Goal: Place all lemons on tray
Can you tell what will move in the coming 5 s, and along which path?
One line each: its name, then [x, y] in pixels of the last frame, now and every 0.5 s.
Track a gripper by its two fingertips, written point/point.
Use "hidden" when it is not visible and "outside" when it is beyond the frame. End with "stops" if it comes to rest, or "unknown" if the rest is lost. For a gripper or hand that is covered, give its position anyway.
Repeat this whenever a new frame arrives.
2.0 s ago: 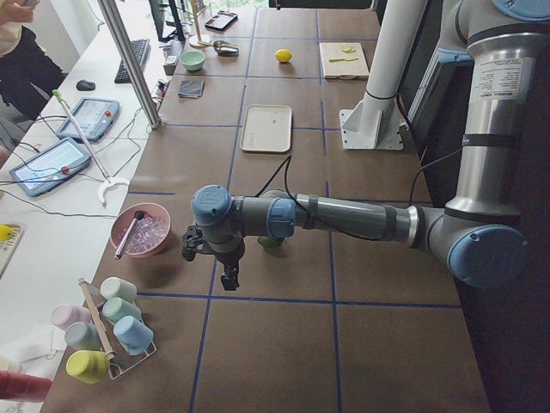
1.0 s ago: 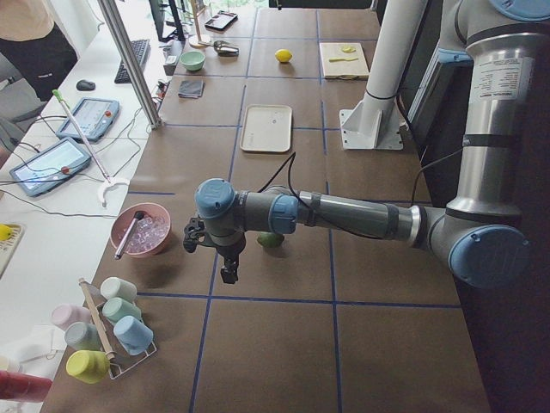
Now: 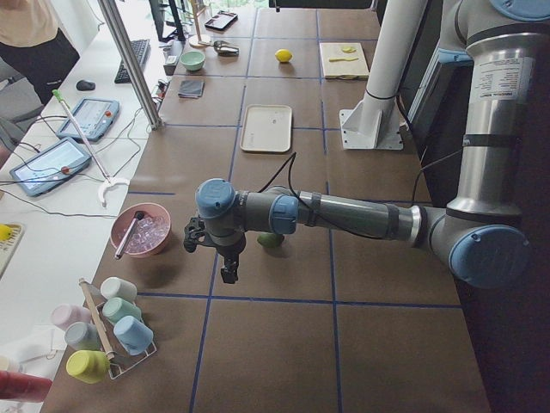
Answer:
yellow lemon: [284, 56] [284, 56] [284, 56] [284, 56] [284, 56] [284, 56] [283, 55] [282, 57] [278, 73] [274, 89] [273, 98]
robot's right gripper: [279, 15]/[277, 8] [277, 27]/[276, 20] [277, 42]/[277, 34] [281, 51]/[281, 43] [284, 57]/[283, 48] [286, 61]/[285, 51] [285, 63]/[284, 54] [284, 62]/[283, 56] [280, 70]/[280, 64] [274, 95]/[277, 89] [269, 110]/[272, 104]

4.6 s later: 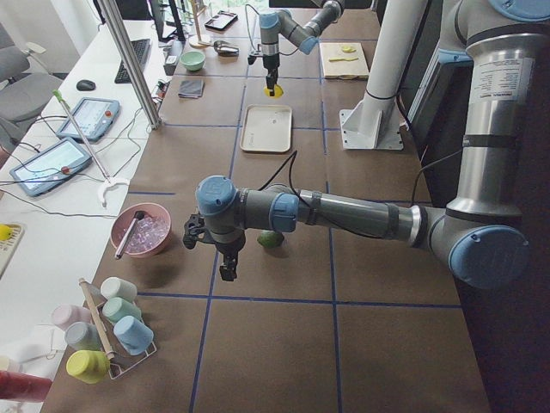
yellow lemon: [273, 91] [273, 99] [273, 107] [272, 111] stops
robot's left gripper: [234, 276]/[240, 248] [233, 276]/[240, 247] [234, 276]/[240, 247] [234, 275]/[240, 247] [234, 275]/[240, 246] [246, 243]/[249, 217] [265, 235]/[267, 213] [269, 241]/[271, 219] [269, 245]/[272, 224] [272, 245]/[275, 225] [271, 249]/[274, 228]
robot's right gripper: [273, 98]/[276, 92] [269, 112]/[272, 105] [271, 117]/[274, 109] [272, 118]/[275, 111] [272, 118]/[276, 108] [268, 97]/[272, 89] [269, 74]/[272, 67] [271, 56]/[273, 49] [272, 32]/[271, 24] [276, 22]/[273, 14] [276, 21]/[274, 13]

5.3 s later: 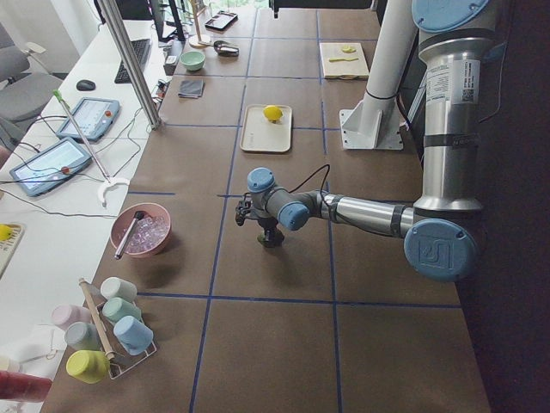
dark green lemon: [271, 238] [268, 199] [271, 160] [276, 127] [273, 128] [271, 129] [270, 129] [270, 131] [270, 132] hidden hidden
robot's left gripper: [273, 247]/[275, 232] [273, 218]/[275, 203] [276, 159]/[276, 146] [278, 135]/[278, 124] [274, 138]/[274, 128] [272, 136]/[273, 126] [272, 137]/[272, 126] [271, 137]/[272, 122] [267, 135]/[269, 119] [251, 174]/[259, 157] [229, 251]/[242, 227]

